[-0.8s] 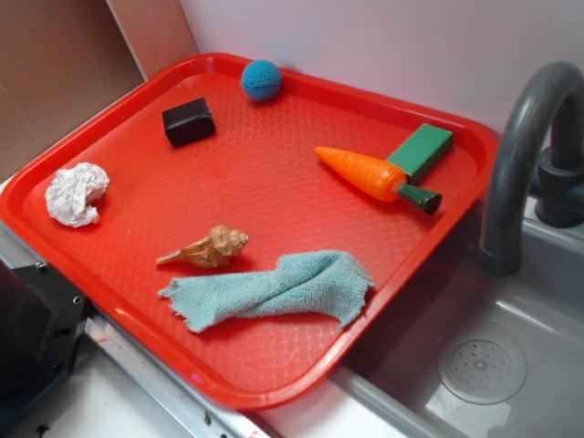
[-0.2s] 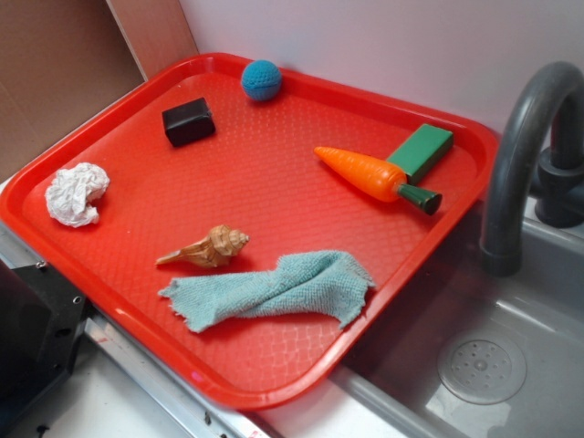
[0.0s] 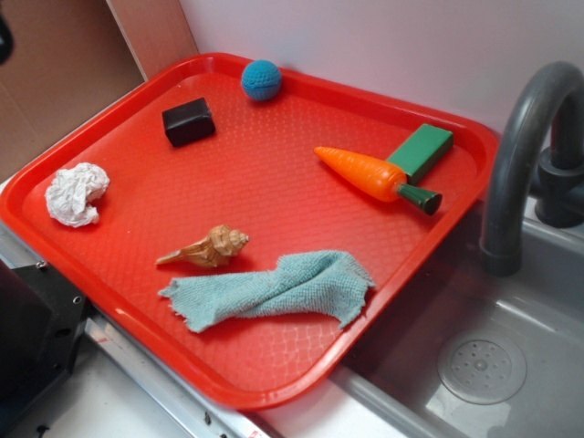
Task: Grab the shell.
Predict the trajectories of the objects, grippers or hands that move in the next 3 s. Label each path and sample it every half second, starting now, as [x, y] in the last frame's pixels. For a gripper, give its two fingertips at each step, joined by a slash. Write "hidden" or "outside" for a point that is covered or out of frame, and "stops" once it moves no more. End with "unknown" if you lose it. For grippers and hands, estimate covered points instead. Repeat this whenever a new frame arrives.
robot's right gripper: outside/[8, 55] [108, 59]/[106, 111] [170, 117]/[165, 174] [200, 187]/[191, 244] [226, 229]/[215, 286] [240, 249]/[229, 295] [226, 216]/[220, 259]

